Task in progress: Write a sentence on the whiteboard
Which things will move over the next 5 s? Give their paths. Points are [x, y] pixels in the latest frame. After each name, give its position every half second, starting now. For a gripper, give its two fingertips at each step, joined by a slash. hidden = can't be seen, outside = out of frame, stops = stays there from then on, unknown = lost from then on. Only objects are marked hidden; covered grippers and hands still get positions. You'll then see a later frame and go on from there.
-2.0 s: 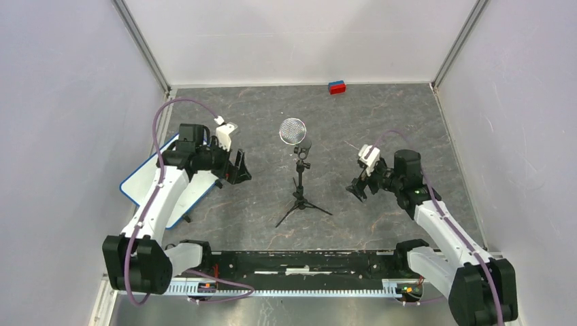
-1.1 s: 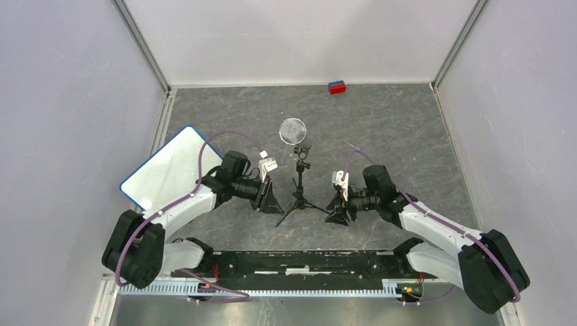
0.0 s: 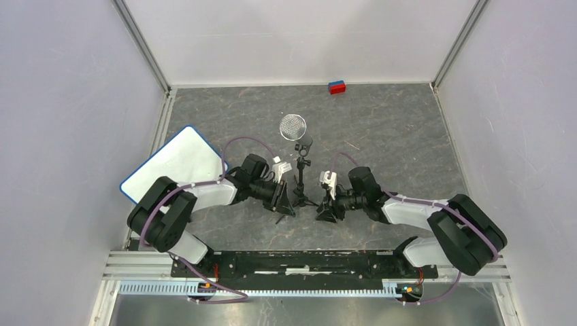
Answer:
microphone on black tripod stand: [300, 166] [303, 140] [307, 117] [310, 94] [313, 75] [315, 64] stops
robot's left gripper: [293, 213]/[295, 214] [291, 200]/[294, 200] [294, 179]/[297, 179] [297, 159]/[301, 159] [301, 138]/[305, 137] [303, 126]/[307, 125] [303, 122]/[308, 120] [281, 125]/[294, 128] [229, 162]/[233, 178] [223, 173]/[217, 186] [223, 179]/[217, 189]
robot's right gripper: [315, 218]/[317, 211] [313, 200]/[315, 195] [312, 182]/[315, 177] [312, 157]/[315, 153] [311, 138]/[315, 135] [310, 123]/[314, 120] [311, 114]/[316, 111] [306, 138]/[320, 123] [318, 169]/[330, 150] [330, 176]/[342, 156] [333, 177]/[345, 157]

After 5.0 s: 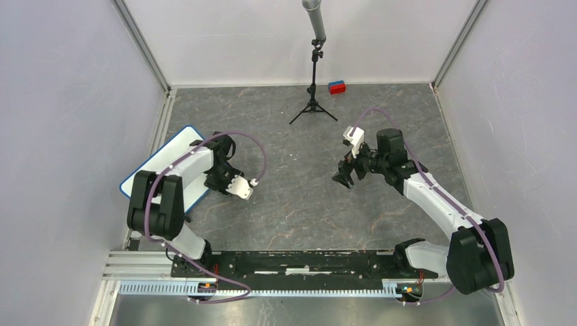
blue-framed whiteboard: [176, 176] [183, 175] [225, 173] [247, 174] [252, 175] [252, 175] [252, 175] [252, 175] [252, 175] [252, 175] [269, 180]
robot's left gripper: [223, 179]/[217, 189] [228, 184]/[227, 185] [270, 182]/[269, 184] [297, 191]/[292, 196] [314, 172]/[305, 195] [253, 113]/[272, 131] [201, 121]/[225, 119] stops
robot's right gripper: [333, 177]/[345, 157] [334, 177]/[346, 158] [337, 175]/[350, 157] [344, 169]/[359, 152] [345, 164]/[363, 149] [329, 176]/[343, 157] [305, 197]/[314, 178] [290, 191]/[296, 177] [289, 188]/[292, 181] [290, 187]/[292, 185] [304, 193]/[306, 190]

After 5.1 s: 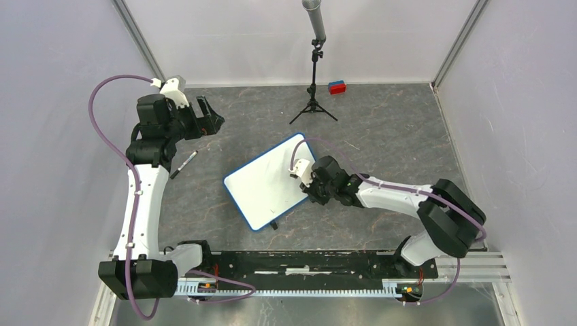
blue-framed whiteboard: [275, 182] [294, 188] [300, 193] [304, 199] stops
robot's left gripper: [199, 123]/[222, 119] [199, 123]/[222, 119] [199, 122]/[222, 118] [199, 123]/[222, 118] [200, 123]/[222, 118] [200, 122]/[222, 117] [215, 134]/[235, 137] [246, 180]/[249, 179] [265, 206]/[269, 204] [273, 221]/[278, 218] [284, 218]/[289, 213]
robot's right gripper: [311, 196]/[312, 193] [331, 202]/[332, 199] [340, 205]/[341, 202] [341, 211]/[343, 206] [343, 210]/[343, 209] [346, 206]/[346, 206] [342, 210]/[350, 201] [345, 204]/[354, 196] [340, 216]/[351, 206] [337, 216]/[349, 204] [334, 220]/[345, 208]

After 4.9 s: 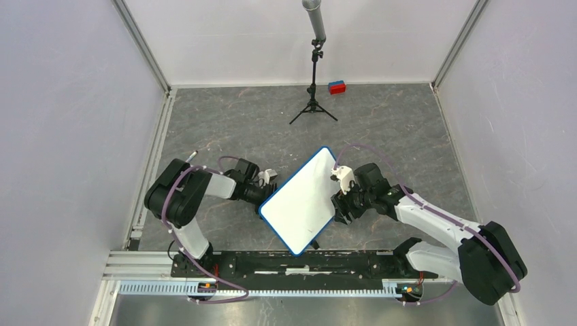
white marker pen: [185, 164] [185, 164] [185, 164] [185, 164] [185, 164] [192, 156] [201, 145] [242, 137] [291, 160] [307, 167] hidden
black marker cap: hidden hidden hidden hidden [175, 174] [181, 167] [190, 157] [228, 148] [261, 159] hidden hidden
robot's left gripper: [284, 220]/[289, 216] [283, 210]/[288, 205] [254, 179]/[264, 170] [182, 146]/[200, 150] [174, 158]/[185, 164] [185, 165]/[190, 168] [192, 166]/[192, 166] [249, 137]/[249, 137] [284, 169]/[284, 169] [294, 175]/[294, 175] [296, 174]/[296, 174]
robot's right gripper: [334, 219]/[345, 207] [334, 223]/[344, 210] [334, 217]/[349, 200] [335, 197]/[346, 176] [332, 194]/[341, 172] [329, 190]/[338, 168] [326, 181]/[336, 160] [319, 172]/[328, 154] [311, 168]/[317, 152] [302, 171]/[306, 161] [300, 175]/[303, 167]

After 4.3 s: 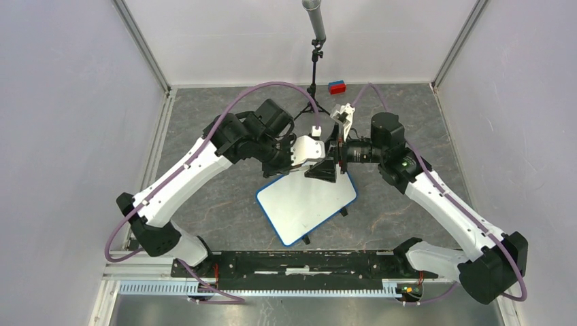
white marker pen: [307, 167] hidden hidden hidden [301, 185] [302, 185] [302, 184] [303, 184] [306, 185] [306, 186] [316, 172]
robot's left gripper: [288, 172]/[288, 172] [296, 175]/[296, 175] [297, 174]/[297, 174] [296, 169]/[297, 181] [273, 162]/[278, 181] [284, 186]/[286, 196] [287, 192]/[287, 192] [287, 189]/[287, 189] [291, 190]/[291, 190] [291, 192]/[291, 192] [292, 183]/[292, 183]
robot's right gripper: [305, 172]/[310, 157] [301, 170]/[303, 163] [301, 174]/[302, 170] [301, 174]/[302, 173] [308, 180]/[308, 179] [309, 185]/[309, 183] [308, 190]/[307, 177] [304, 187]/[304, 178] [303, 187]/[303, 182] [303, 185]/[303, 184] [308, 176]/[308, 175]

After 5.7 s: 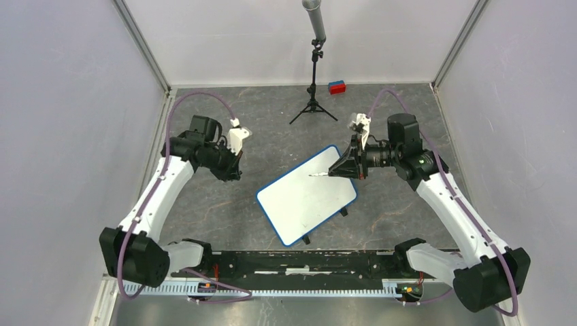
white marker pen: [328, 174] [329, 185] [325, 194] [325, 194] [332, 177] [352, 152] [352, 152] [351, 153] [349, 154] [346, 156] [334, 161]
robot's left gripper: [239, 177]/[239, 177] [234, 190]/[234, 190] [235, 193]/[236, 194] [232, 188]/[241, 195] [249, 147]/[258, 161] [301, 224]/[295, 237] [315, 244]/[310, 250] [311, 242]/[309, 244] [300, 237]/[299, 239] [310, 221]/[301, 236] [253, 147]/[263, 158]
robot's right gripper: [329, 171]/[329, 170] [330, 186]/[330, 185] [324, 194]/[325, 192] [324, 193]/[324, 191] [331, 176]/[331, 174] [349, 150]/[350, 150] [349, 150]/[349, 149] [348, 151]/[349, 150] [348, 151]/[349, 150] [348, 152]/[349, 152] [331, 161]/[331, 160]

